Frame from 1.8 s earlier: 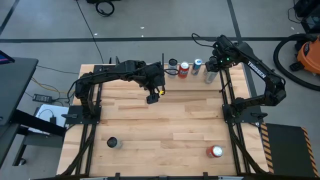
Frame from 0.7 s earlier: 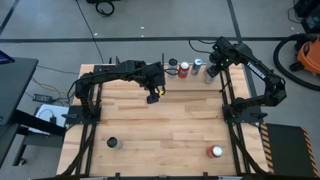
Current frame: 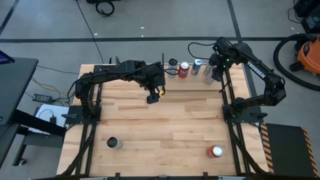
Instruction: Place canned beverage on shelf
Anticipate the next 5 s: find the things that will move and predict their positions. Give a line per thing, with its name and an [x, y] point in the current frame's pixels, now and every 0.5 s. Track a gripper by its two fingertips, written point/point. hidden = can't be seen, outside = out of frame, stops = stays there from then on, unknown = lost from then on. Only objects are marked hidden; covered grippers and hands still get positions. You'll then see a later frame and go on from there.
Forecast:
robot's right gripper: [214, 76]/[218, 69] [215, 78]/[218, 71] [216, 78]/[219, 71] [215, 79]/[219, 70] [216, 79]/[220, 71] [213, 78]/[221, 74] [213, 76]/[223, 74] [213, 77]/[221, 74] [214, 77]/[219, 71] [215, 78]/[217, 70] [216, 77]/[216, 69]

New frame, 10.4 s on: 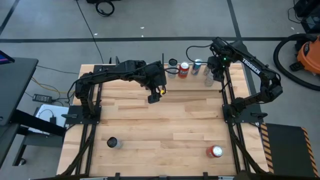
robot's left gripper: [160, 84]/[161, 97] [160, 84]/[161, 97] [160, 84]/[161, 97] [160, 84]/[161, 97] [160, 84]/[161, 97] [160, 84]/[161, 97] [160, 84]/[161, 97] [160, 84]/[161, 97] [160, 84]/[161, 97] [155, 82]/[157, 93] [148, 78]/[152, 89]
robot's right gripper: [215, 80]/[217, 69] [213, 78]/[220, 70] [210, 77]/[220, 71] [209, 75]/[219, 72] [212, 76]/[218, 71] [213, 77]/[216, 70] [212, 78]/[215, 71] [212, 79]/[216, 70] [211, 72]/[216, 63] [204, 74]/[208, 68] [195, 88]/[194, 79]

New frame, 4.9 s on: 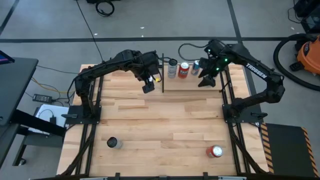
robot's left gripper: [148, 78]/[152, 88] [146, 80]/[150, 91] [146, 73]/[150, 85] [144, 79]/[148, 89] [144, 82]/[149, 91] [144, 83]/[150, 91] [146, 79]/[152, 86] [147, 78]/[153, 86] [146, 79]/[152, 86] stops
robot's right gripper: [198, 87]/[198, 78] [189, 97]/[186, 85] [183, 101]/[180, 89] [184, 104]/[181, 92] [183, 105]/[181, 94] [182, 105]/[179, 93] stops

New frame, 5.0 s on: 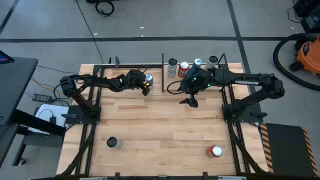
blue and silver can: [150, 82] [151, 87] [157, 97] [161, 106] [162, 106] stops
robot's left gripper: [148, 81]/[151, 85] [151, 86]/[154, 91] [154, 96]/[155, 102] [162, 103]/[162, 110] stops
robot's right gripper: [180, 104]/[178, 92] [179, 103]/[178, 92] [175, 102]/[173, 90] [174, 107]/[170, 95] [170, 108]/[166, 95] [167, 110]/[162, 97] [163, 112]/[159, 100] [163, 111]/[159, 99] [163, 111]/[159, 99] [163, 110]/[160, 101] [163, 110]/[160, 102]

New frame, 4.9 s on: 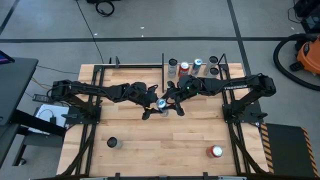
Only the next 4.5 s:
blue and silver can: [162, 107] [163, 108] [174, 95] [187, 80] [191, 81] stops
robot's left gripper: [164, 103]/[163, 111] [164, 103]/[162, 113] [161, 99]/[160, 109] [162, 99]/[161, 109] [165, 97]/[163, 107] stops
robot's right gripper: [163, 110]/[160, 102] [163, 110]/[161, 102] [169, 102]/[168, 94] [187, 82]/[190, 73] [189, 82]/[194, 76] [190, 82]/[196, 77] [191, 80]/[197, 75] [190, 79]/[196, 74] [189, 81]/[195, 74] [187, 78]/[195, 71]

